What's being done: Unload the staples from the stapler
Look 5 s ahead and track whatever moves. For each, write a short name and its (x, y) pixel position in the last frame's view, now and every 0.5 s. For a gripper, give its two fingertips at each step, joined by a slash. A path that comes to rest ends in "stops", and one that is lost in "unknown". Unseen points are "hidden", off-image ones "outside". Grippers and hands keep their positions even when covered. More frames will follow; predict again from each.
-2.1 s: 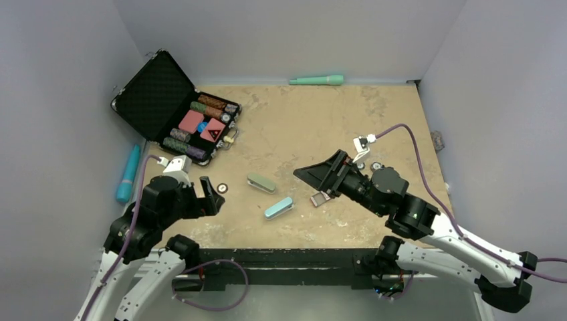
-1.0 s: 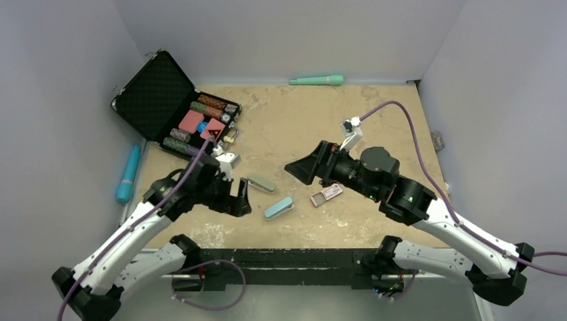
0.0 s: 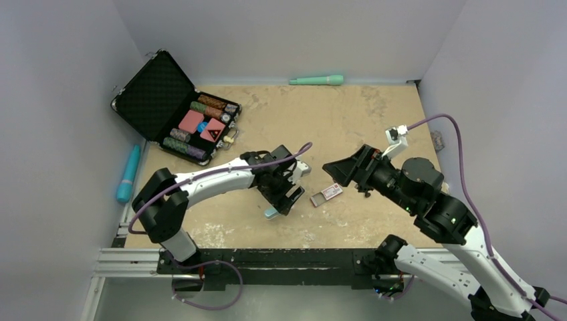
light blue stapler: (279, 208) (278, 208) (280, 208) (277, 187) (269, 158) (265, 131) (265, 121) (262, 116) (260, 116) (263, 122) (277, 132)
robot's left gripper: (273, 198)/(287, 213) (275, 201)/(284, 211) (280, 204)/(285, 209) (281, 178)/(287, 182) (266, 154)/(273, 157) (262, 122)/(269, 123) (264, 112)/(271, 112) (261, 105)/(267, 104) (260, 105)/(266, 105) (249, 105)/(269, 104) (213, 135)/(238, 135)
robot's right gripper: (323, 164)/(340, 167) (323, 168)/(340, 171) (329, 171)/(344, 174) (334, 145)/(343, 149) (325, 130)/(324, 138) (301, 130)/(298, 135) (289, 112)/(280, 111) (278, 108)/(271, 106) (272, 105)/(267, 103) (267, 105)/(263, 105) (284, 117)/(284, 118)

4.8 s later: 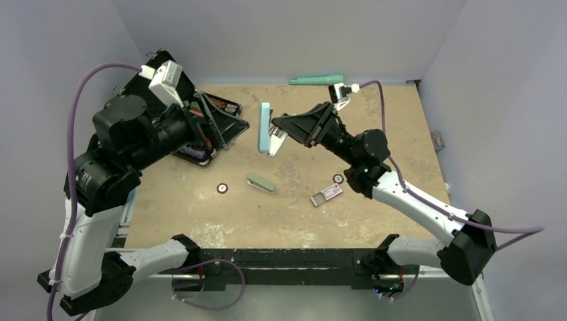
light blue stapler: (270, 131) (289, 135) (297, 145) (305, 154) (309, 153) (308, 152) (308, 153) (307, 152) (304, 147) (296, 136) (285, 127)
robot's left gripper: (223, 123)/(246, 122) (218, 152)/(242, 152) (237, 155)/(260, 156) (275, 148)/(285, 148) (303, 136)/(303, 136) (306, 138)/(306, 138) (303, 145)/(303, 145) (303, 145)/(303, 145) (281, 151)/(303, 147) (251, 136)/(276, 135) (229, 151)/(252, 155)
robot's right gripper: (275, 118)/(273, 118) (292, 125)/(295, 127) (302, 132)/(307, 135) (306, 142)/(312, 144) (311, 141)/(318, 143) (309, 140)/(316, 142) (309, 140)/(315, 142) (308, 141)/(314, 143) (309, 135)/(315, 137) (306, 130)/(312, 131) (283, 118)/(286, 119)

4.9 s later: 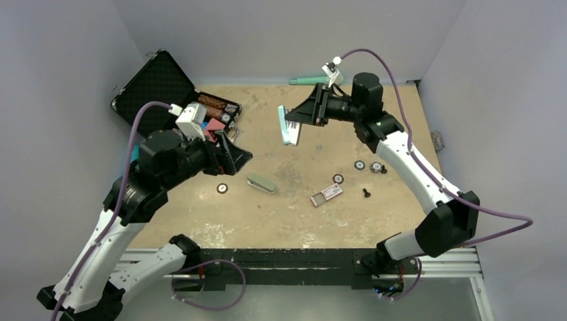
light blue stapler: (288, 126) (265, 138) (245, 147) (243, 145) (245, 143) (248, 135) (246, 138) (240, 149) (240, 155) stops
robot's left gripper: (228, 151)/(252, 154) (244, 152)/(259, 162) (246, 155)/(256, 167) (250, 151)/(257, 157) (252, 151)/(257, 154) (246, 143)/(254, 143) (241, 141)/(249, 141) (238, 154)/(245, 154) (231, 157)/(252, 157) (223, 161)/(247, 156) (233, 186)/(252, 170)
robot's right gripper: (286, 116)/(289, 118) (258, 131)/(257, 130) (243, 136)/(240, 134) (242, 136)/(239, 134) (246, 139)/(238, 132) (292, 128)/(305, 134) (302, 153)/(317, 161) (294, 146)/(310, 154) (292, 145)/(308, 152) (292, 141)/(307, 148) (297, 149)/(311, 156)

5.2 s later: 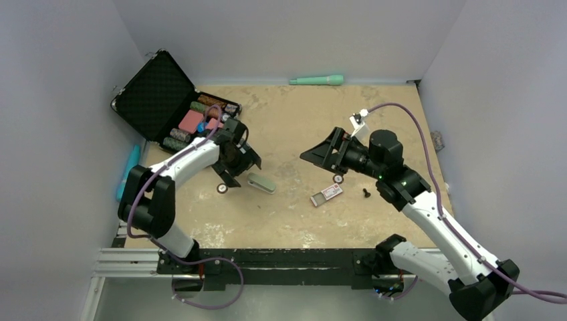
olive green stapler: (261, 184) (261, 184) (264, 181) (268, 169) (269, 150) (272, 136) (275, 136) (275, 136) (274, 144) (275, 160) (278, 175)
robot's left gripper: (240, 185)/(259, 169) (249, 183)/(262, 172) (259, 175)/(265, 171) (263, 159)/(269, 158) (263, 142)/(269, 143) (261, 116)/(265, 116) (265, 115)/(268, 115) (264, 118)/(267, 118) (251, 122)/(264, 124) (235, 140)/(253, 140) (255, 155)/(261, 154)
robot's right gripper: (301, 155)/(314, 161) (303, 158)/(316, 165) (305, 158)/(318, 164) (299, 151)/(310, 157) (298, 144)/(302, 149) (292, 142)/(290, 142) (283, 135)/(279, 131) (276, 138)/(274, 136) (277, 140)/(276, 139) (278, 160)/(282, 162) (281, 173)/(287, 175)

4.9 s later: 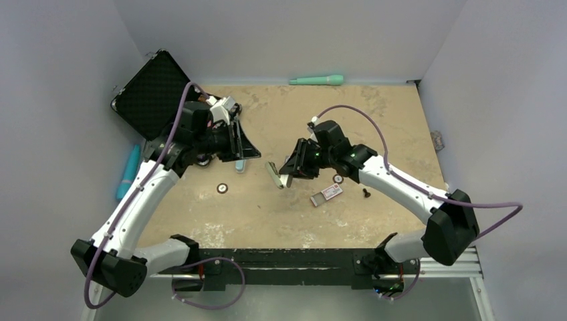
olive green stapler: (279, 175) (274, 177) (276, 178) (283, 179) (290, 177) (292, 174) (283, 148) (273, 120) (263, 120) (253, 123) (251, 125)
robot's left gripper: (253, 155)/(260, 154) (266, 160)/(266, 160) (272, 166)/(272, 166) (275, 173)/(275, 173) (275, 179)/(275, 179) (263, 178)/(270, 177) (239, 155)/(257, 154) (249, 138)/(261, 144) (256, 132)/(261, 138) (257, 133)/(260, 138) (257, 136)/(259, 139)
robot's right gripper: (282, 172)/(287, 174) (275, 174)/(281, 176) (276, 175)/(282, 177) (283, 177)/(289, 178) (289, 175)/(296, 177) (292, 172)/(298, 174) (281, 147)/(287, 150) (272, 119)/(273, 122) (262, 122)/(263, 124) (254, 125)/(255, 126) (251, 126)/(252, 127)

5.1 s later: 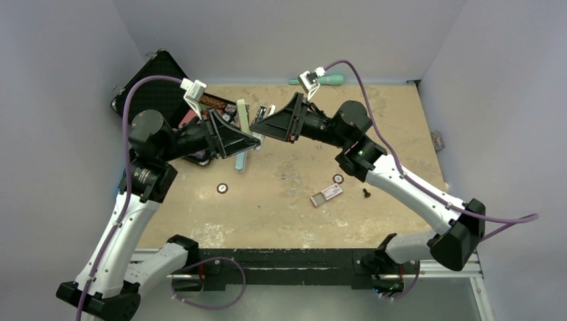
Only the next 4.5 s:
olive green stapler: (251, 125) (246, 133) (250, 150) (255, 161) stops
robot's left gripper: (257, 137)/(259, 139) (247, 141)/(252, 142) (251, 165)/(259, 166) (251, 175)/(259, 176) (252, 168)/(260, 169) (242, 166)/(265, 169) (237, 169)/(261, 171) (225, 198)/(248, 200) (218, 205)/(241, 207) (213, 204)/(237, 206)
robot's right gripper: (251, 126)/(252, 127) (287, 116)/(306, 123) (295, 149)/(317, 158) (292, 151)/(315, 158) (291, 148)/(315, 153) (296, 145)/(320, 150) (299, 148)/(322, 153) (304, 168)/(326, 174) (313, 154)/(333, 159) (311, 140)/(327, 142)

